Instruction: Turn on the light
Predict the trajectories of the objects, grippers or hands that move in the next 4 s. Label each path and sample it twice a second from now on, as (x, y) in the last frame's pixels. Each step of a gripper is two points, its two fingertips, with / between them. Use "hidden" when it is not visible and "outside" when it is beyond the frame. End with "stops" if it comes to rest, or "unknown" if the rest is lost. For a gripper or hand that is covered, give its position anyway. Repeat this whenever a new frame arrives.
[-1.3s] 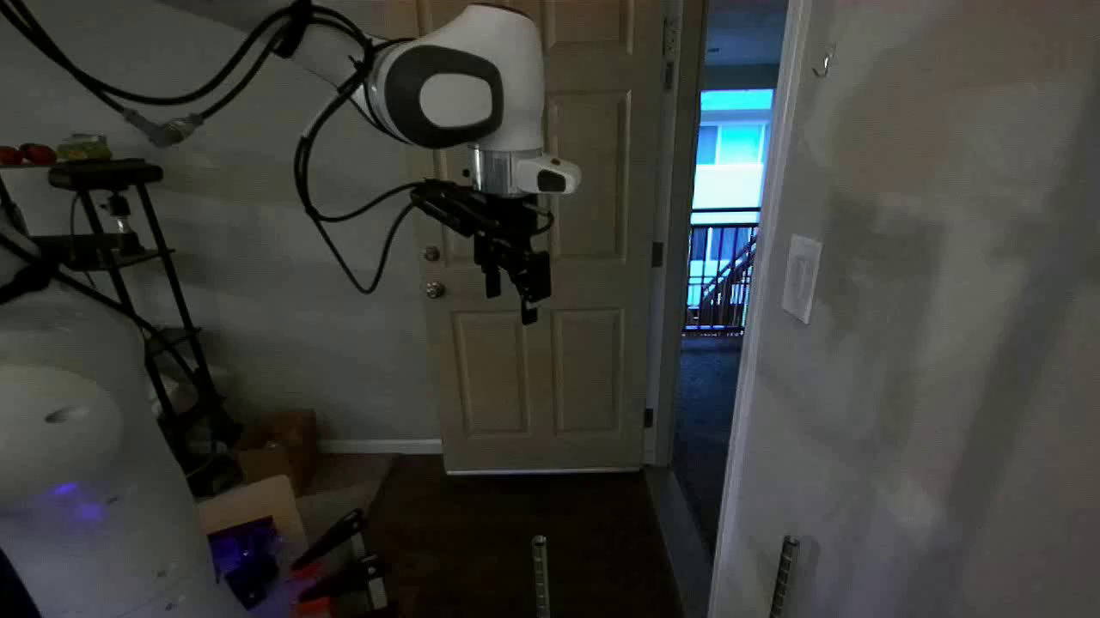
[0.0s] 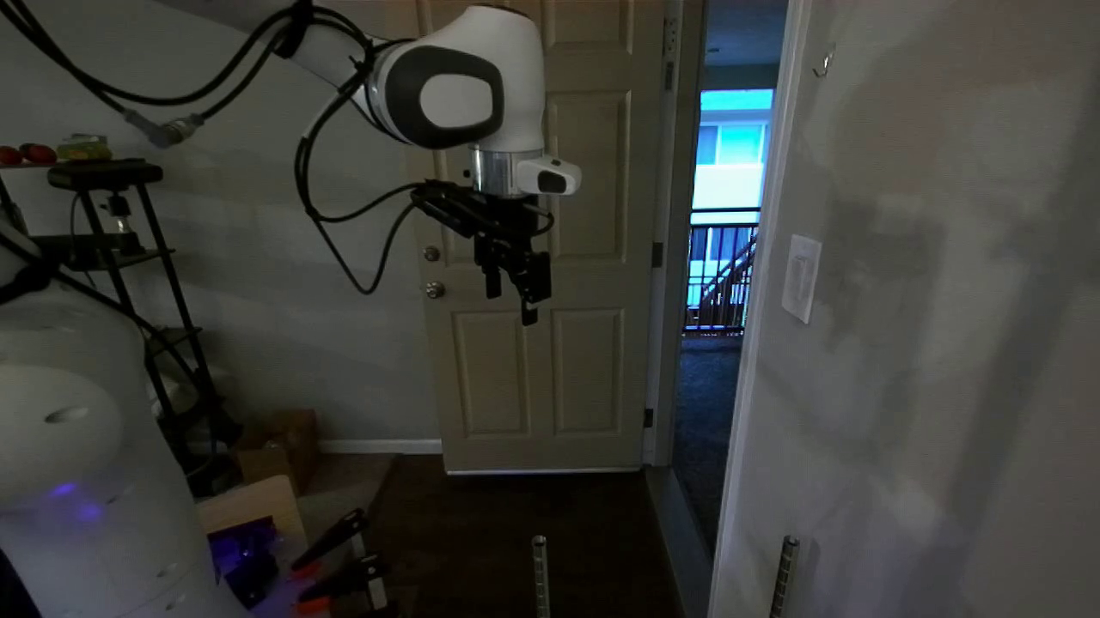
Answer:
black robot gripper: (529, 323)/(493, 295) (562, 338)/(527, 315) (614, 337)/(594, 328) (659, 318)/(650, 315) (706, 301)/(700, 299) (746, 290)/(740, 288) (768, 280)/(764, 279) (784, 271)/(780, 269) (799, 261)/(796, 259)

